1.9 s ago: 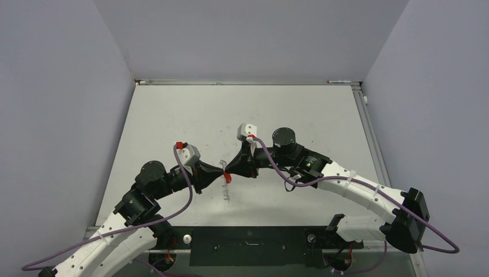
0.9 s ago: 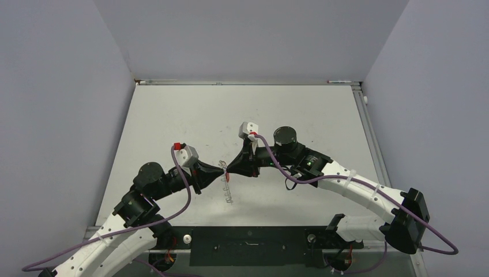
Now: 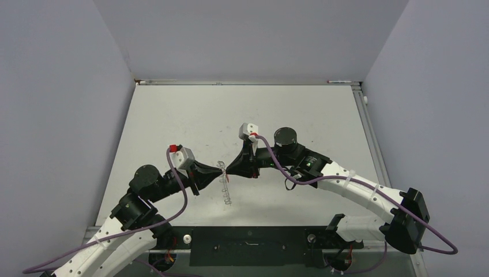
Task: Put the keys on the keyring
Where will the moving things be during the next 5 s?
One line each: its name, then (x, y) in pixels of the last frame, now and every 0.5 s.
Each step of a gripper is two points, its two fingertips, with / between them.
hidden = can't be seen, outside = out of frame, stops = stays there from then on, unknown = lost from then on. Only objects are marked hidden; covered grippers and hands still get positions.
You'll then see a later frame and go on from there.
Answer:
large metal keyring with small rings: (225, 183) (225, 182) (225, 184) (224, 184) (222, 187) (223, 189) (223, 190) stops
red-headed key: (227, 177) (227, 176) (227, 178) (226, 178) (225, 180) (225, 181) (225, 182) (225, 183) (226, 184) (227, 186) (229, 187)
robot's right gripper: (226, 171)/(227, 169) (230, 178)/(232, 165) (232, 175)/(239, 151) (241, 174)/(251, 151) (233, 189)/(233, 170) (226, 186)/(225, 174) (225, 184)/(224, 176) (223, 185)/(222, 175) (223, 183)/(222, 176) stops

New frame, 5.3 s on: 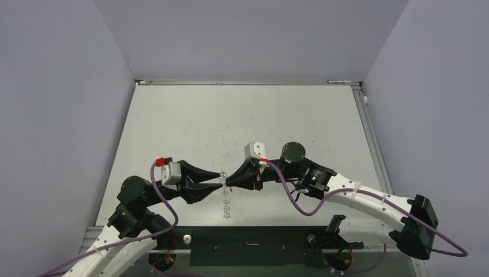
large metal keyring with small rings: (225, 195) (234, 193) (232, 199) (233, 202) (233, 202) (235, 203) (234, 204) (231, 202) (227, 202) stops
red-headed key: (231, 188) (239, 187) (240, 195) (239, 195) (239, 196) (238, 196) (237, 197) (233, 195) (229, 194) stops
robot's left gripper: (220, 175)/(222, 183) (224, 175)/(226, 187) (227, 177)/(228, 184) (230, 184)/(230, 191) (231, 187)/(231, 192) (233, 190)/(233, 194) (233, 191)/(233, 193) (227, 189)/(227, 191) (224, 189)/(224, 190) stops
robot's right gripper: (226, 184)/(226, 181) (234, 182)/(234, 179) (235, 191)/(235, 188) (235, 192)/(235, 189) (234, 193)/(234, 191) (234, 193)/(234, 190) (234, 193)/(234, 191) (230, 196)/(229, 183) (233, 194)/(232, 179) (229, 195)/(229, 185) (227, 191)/(227, 188)

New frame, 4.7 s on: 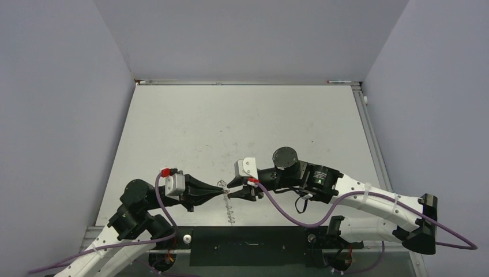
red-headed key: (228, 194) (224, 191) (225, 193) (226, 195) (226, 195) (225, 196) (225, 195) (225, 195) (228, 196) (234, 193) (237, 189)
robot's left gripper: (223, 189)/(223, 191) (223, 189)/(223, 190) (221, 189)/(221, 190) (221, 188)/(221, 189) (221, 188)/(221, 190) (221, 188)/(221, 190) (220, 188)/(221, 190) (220, 187)/(220, 188) (219, 186)/(220, 188) (215, 177)/(219, 196) (222, 175)/(225, 191)
robot's right gripper: (228, 195)/(227, 186) (227, 191)/(227, 188) (226, 192)/(226, 189) (227, 198)/(225, 185) (227, 191)/(226, 176) (224, 194)/(223, 183) (222, 193)/(221, 184) (221, 193)/(221, 186) (221, 191)/(220, 188) (227, 189)/(227, 186) (233, 186)/(233, 183)

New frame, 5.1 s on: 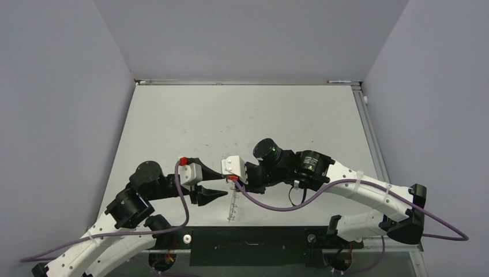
robot's left gripper: (225, 177)/(228, 191) (234, 187)/(235, 196) (235, 189)/(235, 193) (236, 190)/(237, 192) (232, 186)/(232, 187) (231, 185)/(231, 187) stops
robot's right gripper: (236, 190)/(236, 187) (237, 194)/(237, 191) (237, 194)/(236, 191) (237, 193)/(237, 190) (240, 192)/(240, 173) (240, 189)/(241, 175) (237, 190)/(237, 180) (236, 193)/(235, 184) stops

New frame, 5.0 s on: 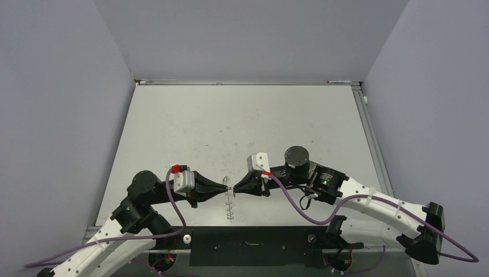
robot's left gripper: (227, 187)/(227, 188) (226, 185)/(227, 187) (226, 185)/(226, 187) (226, 184)/(226, 186) (226, 184)/(226, 186) (225, 184)/(225, 186) (225, 183)/(225, 185) (223, 175)/(226, 188) (227, 180)/(228, 190) (230, 182)/(231, 190) (232, 184)/(233, 190)
robot's right gripper: (234, 190)/(234, 187) (232, 189)/(232, 187) (230, 192)/(230, 187) (233, 195)/(232, 181) (229, 189)/(229, 180) (227, 188)/(226, 183) (227, 188)/(227, 185) (230, 181)/(230, 178) (235, 186)/(235, 183) (235, 188)/(235, 185) (234, 190)/(234, 187)

